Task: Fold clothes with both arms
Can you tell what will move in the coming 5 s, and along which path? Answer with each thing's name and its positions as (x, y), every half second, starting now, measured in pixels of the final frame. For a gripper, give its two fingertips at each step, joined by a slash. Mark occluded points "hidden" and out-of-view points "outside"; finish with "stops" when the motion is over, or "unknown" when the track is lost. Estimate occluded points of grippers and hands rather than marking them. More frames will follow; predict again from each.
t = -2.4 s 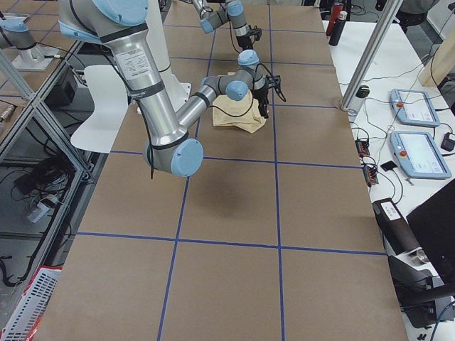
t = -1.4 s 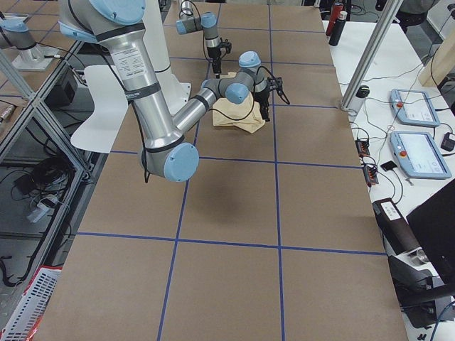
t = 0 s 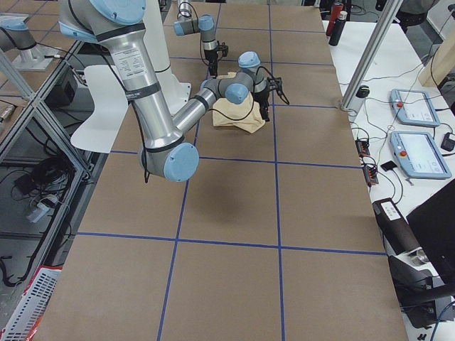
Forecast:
pale yellow shirt: (238, 105) (238, 105) (239, 105) (250, 99) (261, 93) (271, 88) stops
robot's left gripper: (216, 78)/(215, 81) (216, 79)/(215, 81) (222, 77)/(222, 77) (243, 70)/(243, 70) (278, 68)/(278, 68) (301, 73)/(301, 73) (300, 67)/(299, 70) (296, 58)/(293, 67) stops
robot's right gripper: (267, 107)/(268, 121) (267, 107)/(268, 121) (267, 107)/(268, 121) (266, 108)/(267, 121) (265, 108)/(266, 121) (264, 107)/(265, 120) (262, 102)/(262, 115) (263, 92)/(260, 104) (254, 95)/(251, 103) (251, 99)/(249, 105) (249, 102)/(249, 103)

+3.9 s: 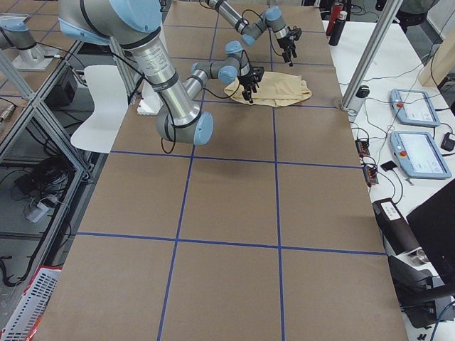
pale yellow shirt: (269, 89) (269, 89) (269, 89) (269, 90) (264, 93) (259, 97) (255, 100) stops
robot's right gripper: (255, 93)/(252, 103) (251, 99)/(249, 105) (250, 101)/(249, 104) (247, 104)/(247, 104) (240, 112)/(240, 112) (235, 113)/(235, 113) (232, 113)/(232, 115) (242, 105)/(240, 114) (248, 100)/(247, 110) (247, 106)/(246, 114) (247, 110)/(248, 117)

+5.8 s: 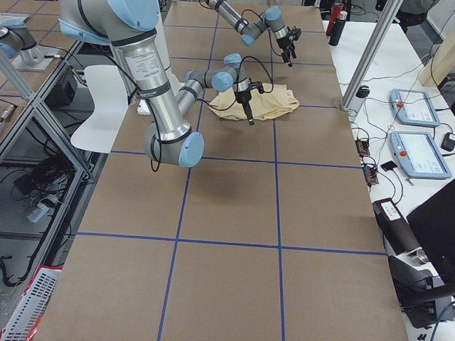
robot's left gripper: (294, 59)/(291, 67) (294, 59)/(290, 67) (294, 59)/(290, 66) (294, 59)/(290, 66) (294, 59)/(290, 66) (289, 57)/(285, 64) (265, 51)/(261, 55) (234, 63)/(232, 67) (225, 74)/(223, 79) (223, 80)/(221, 84) (222, 84)/(221, 87)
robot's right gripper: (249, 118)/(252, 126) (259, 96)/(261, 105) (275, 100)/(277, 109) (277, 109)/(278, 117) (280, 122)/(283, 128) (281, 114)/(284, 122) (268, 97)/(270, 109) (253, 94)/(253, 107) (246, 93)/(246, 106) stops

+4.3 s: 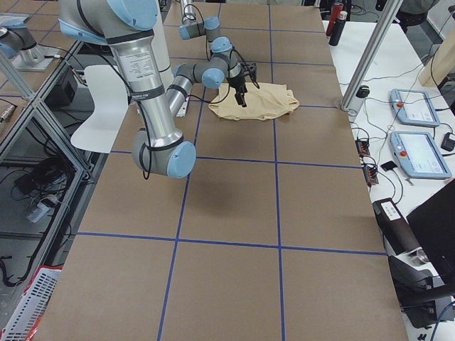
robot's right gripper: (246, 93)/(245, 107) (245, 94)/(245, 107) (245, 94)/(244, 107) (242, 96)/(241, 109) (231, 98)/(228, 110) (226, 104)/(223, 114) (231, 108)/(229, 117) (233, 114)/(231, 120) (233, 115)/(232, 119) stops

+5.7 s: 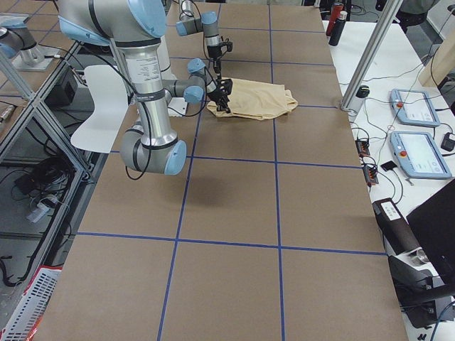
pale yellow shirt: (252, 99) (235, 99) (238, 100) (243, 101) (248, 102) (252, 104) stops
robot's left gripper: (220, 80)/(220, 80) (209, 73)/(209, 73) (207, 70)/(207, 70) (224, 71)/(224, 71) (244, 68)/(244, 68) (260, 73)/(260, 74) (271, 81)/(271, 82) (273, 78)/(272, 83) (271, 61)/(267, 68) (272, 56)/(267, 64) (272, 56)/(267, 63)
robot's right gripper: (229, 112)/(229, 113) (210, 107)/(210, 107) (212, 109)/(212, 110) (231, 108)/(231, 108) (242, 103)/(242, 103) (252, 106)/(252, 106) (257, 112)/(257, 113) (259, 105)/(258, 111) (255, 91)/(254, 102) (247, 94)/(250, 100) (249, 97)/(252, 102)

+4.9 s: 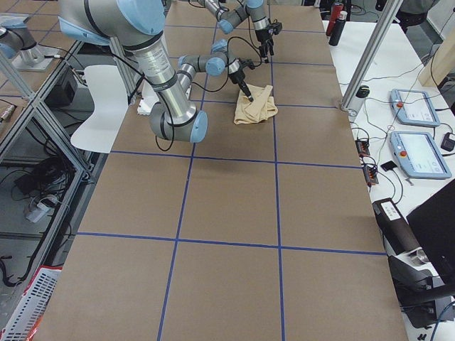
robot's left gripper: (272, 56)/(267, 63) (272, 56)/(267, 64) (272, 56)/(267, 64) (272, 56)/(267, 63) (272, 56)/(267, 63) (263, 42)/(259, 50) (260, 17)/(254, 26) outside/(259, 2) outside outside outside
robot's right gripper: (248, 97)/(252, 101) (256, 101)/(256, 102) (273, 104)/(273, 104) (281, 105)/(284, 108) (279, 95)/(286, 103) (275, 100)/(279, 110) (275, 115)/(281, 127) (263, 165)/(270, 183) (237, 218)/(239, 242) (236, 233)/(238, 258) (240, 226)/(243, 251)

